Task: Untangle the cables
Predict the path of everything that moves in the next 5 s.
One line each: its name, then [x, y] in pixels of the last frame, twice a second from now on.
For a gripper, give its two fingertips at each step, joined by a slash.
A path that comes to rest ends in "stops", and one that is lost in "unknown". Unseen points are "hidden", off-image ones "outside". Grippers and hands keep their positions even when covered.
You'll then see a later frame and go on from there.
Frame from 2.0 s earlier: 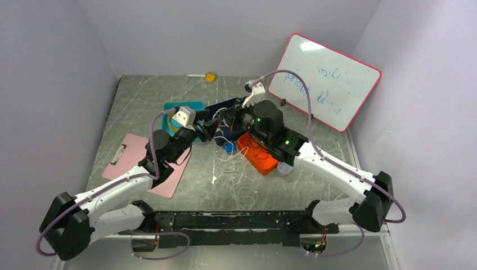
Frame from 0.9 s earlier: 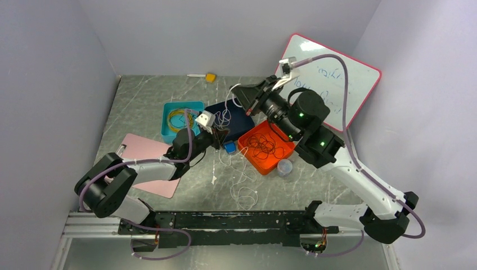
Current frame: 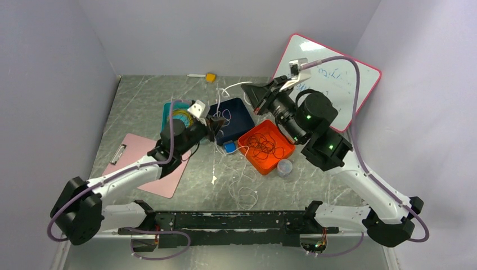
robot's left gripper: [225, 118]/[225, 119] [224, 98]/[224, 98] [228, 130]/[228, 130] [231, 136]/[231, 136] [236, 109]/[236, 109] [233, 99]/[233, 99] [227, 101]/[237, 106] [213, 110]/[226, 115] [202, 123]/[215, 128] [202, 130]/[214, 136] [207, 131]/[216, 140]
robot's right gripper: [244, 84]/[244, 84] [249, 89]/[249, 89] [250, 97]/[250, 97] [250, 100]/[250, 100] [247, 90]/[247, 90] [244, 87]/[244, 87] [241, 101]/[241, 101] [239, 110]/[239, 110] [224, 121]/[228, 120] [234, 102]/[243, 100] [244, 121]/[253, 119]

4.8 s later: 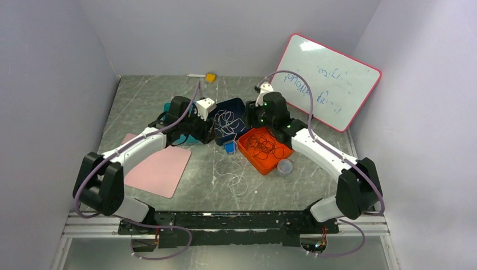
white cable: [228, 143] [228, 144] [229, 146] [229, 145] [228, 144] [227, 142] [225, 141] [225, 140] [226, 139] [230, 136] [235, 134]
robot's left gripper: [206, 129]/[216, 137] [209, 132]/[217, 141] [210, 138]/[216, 144] [213, 136]/[213, 136] [212, 132]/[212, 132] [200, 136]/[200, 136] [197, 138]/[197, 138] [202, 138]/[203, 138] [202, 137]/[202, 137] [198, 128]/[212, 138] [216, 151]/[229, 158]
robot's right gripper: [242, 118]/[252, 116] [244, 121]/[253, 118] [244, 121]/[253, 119] [245, 126]/[254, 124] [239, 142]/[249, 139] [232, 157]/[241, 152] [226, 150]/[236, 144] [218, 147]/[227, 141] [218, 136]/[218, 136] [235, 115]/[235, 115] [261, 110]/[261, 110]

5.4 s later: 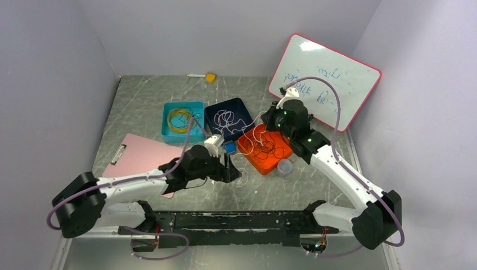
white cable: [237, 134] [238, 132] [239, 131] [239, 131] [237, 126] [235, 121] [233, 117] [231, 112] [231, 115] [229, 118] [227, 121]
robot's left gripper: [228, 170]/[241, 174] [231, 176]/[244, 180] [234, 176]/[247, 183] [239, 176]/[250, 183] [244, 181]/[246, 182] [239, 170]/[240, 170] [219, 135]/[220, 136] [221, 108]/[221, 108] [229, 103]/[229, 103] [220, 113]/[228, 116] [201, 113]/[212, 117]
robot's right gripper: [262, 116]/[262, 116] [263, 116]/[263, 116] [262, 117]/[262, 117] [261, 118]/[261, 118] [261, 118]/[261, 118] [262, 113]/[262, 113] [259, 92]/[259, 92] [249, 84]/[249, 84] [244, 89]/[244, 89] [239, 102]/[239, 102] [237, 104]/[237, 104]

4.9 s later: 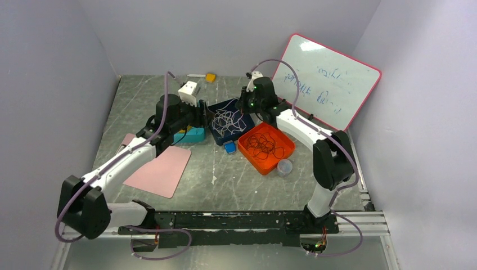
robot's left gripper: [203, 111]/[214, 115] [193, 120]/[204, 123] [190, 125]/[201, 128] [189, 126]/[200, 128] [190, 126]/[201, 129] [190, 127]/[201, 129] [190, 129]/[201, 131] [166, 120]/[187, 119] [146, 130]/[168, 126] [148, 136]/[170, 131] [148, 136]/[171, 131]
robot's right gripper: [236, 105]/[236, 105] [233, 106]/[233, 106] [227, 121]/[227, 121] [239, 119]/[239, 119] [231, 113]/[238, 111] [233, 108]/[240, 106] [224, 112]/[229, 111] [257, 90]/[272, 87] [279, 125]/[301, 124] [280, 130]/[303, 131] [282, 126]/[304, 129]

